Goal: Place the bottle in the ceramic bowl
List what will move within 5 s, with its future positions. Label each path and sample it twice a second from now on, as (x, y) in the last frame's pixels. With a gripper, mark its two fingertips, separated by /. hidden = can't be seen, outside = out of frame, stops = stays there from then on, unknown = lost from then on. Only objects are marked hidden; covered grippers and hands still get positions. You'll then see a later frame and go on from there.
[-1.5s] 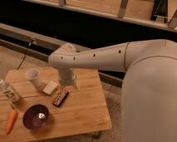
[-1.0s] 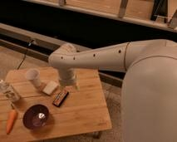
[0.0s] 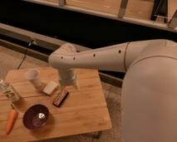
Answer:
robot's right gripper: (62, 94)/(79, 92) (62, 94)/(79, 92) (62, 94)/(79, 92) (62, 94)/(79, 92) (53, 93)/(71, 89) (36, 97)/(53, 88) (25, 100)/(42, 89) (17, 96)/(33, 84) (3, 95)/(20, 82) outside/(11, 79) outside/(5, 79)

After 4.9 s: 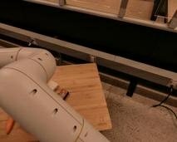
clear plastic bottle: hidden hidden hidden hidden hidden hidden hidden (29, 86) (32, 91) (32, 102) (32, 108)
robot's right gripper: outside/(6, 79) outside/(4, 78) outside/(6, 77) outside/(9, 79) (3, 86)/(8, 82) outside/(4, 76) (13, 75)/(17, 71) (21, 80)/(26, 76) (25, 87)/(30, 82) (26, 99)/(31, 94) (25, 105)/(29, 100)

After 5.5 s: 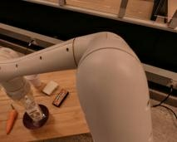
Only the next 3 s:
clear plastic bottle: (33, 110) (33, 112) (33, 114) (33, 114) (32, 115) stops
robot's right gripper: (26, 107)/(30, 102) (26, 109)/(31, 104) (20, 118)/(34, 100) (20, 119)/(35, 98) (19, 118)/(35, 97) (18, 108)/(37, 89) (36, 88)/(56, 78)

